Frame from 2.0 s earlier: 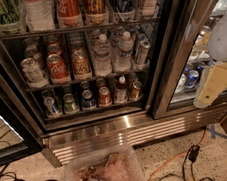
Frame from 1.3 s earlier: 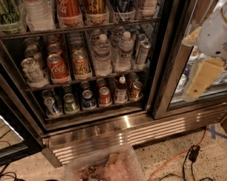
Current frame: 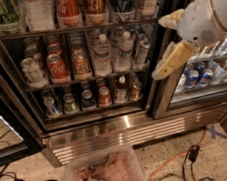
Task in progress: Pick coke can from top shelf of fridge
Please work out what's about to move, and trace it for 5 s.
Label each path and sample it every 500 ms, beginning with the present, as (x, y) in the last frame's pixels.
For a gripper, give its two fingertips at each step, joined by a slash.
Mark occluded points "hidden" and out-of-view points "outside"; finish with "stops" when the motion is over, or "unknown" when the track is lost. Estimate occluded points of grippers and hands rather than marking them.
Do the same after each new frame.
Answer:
robot gripper: (155, 76)/(160, 21) (139, 65)/(150, 8) (135, 63)/(147, 6) (115, 59)/(130, 7) (90, 59)/(110, 12) (80, 57)/(100, 10) (72, 56)/(91, 7) (66, 54)/(87, 7) (61, 53)/(82, 6) (56, 49)/(82, 4) (51, 44)/(82, 3)

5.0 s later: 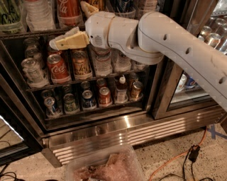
red Coca-Cola can: (68, 8) (68, 8) (68, 8) (68, 8) (68, 8) (66, 7) (65, 6) (65, 6) (64, 5) (64, 3) (62, 0)
robot gripper: (51, 44)/(82, 3) (47, 39)/(78, 0) (45, 35)/(76, 0) (45, 29)/(74, 0) (45, 22)/(72, 0) (51, 15)/(67, 0) (53, 11)/(66, 0) (54, 11)/(65, 0) (53, 11)/(65, 0) (51, 8)/(63, 0) (46, 1)/(60, 0)

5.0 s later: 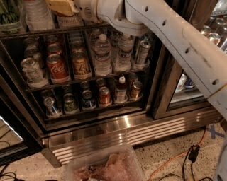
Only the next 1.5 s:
red Coca-Cola can: (62, 0) (59, 4) (56, 15) (62, 27)
robot gripper: (46, 1)/(60, 0) (45, 7)/(59, 1) (45, 24)/(60, 4) (52, 39)/(65, 16)

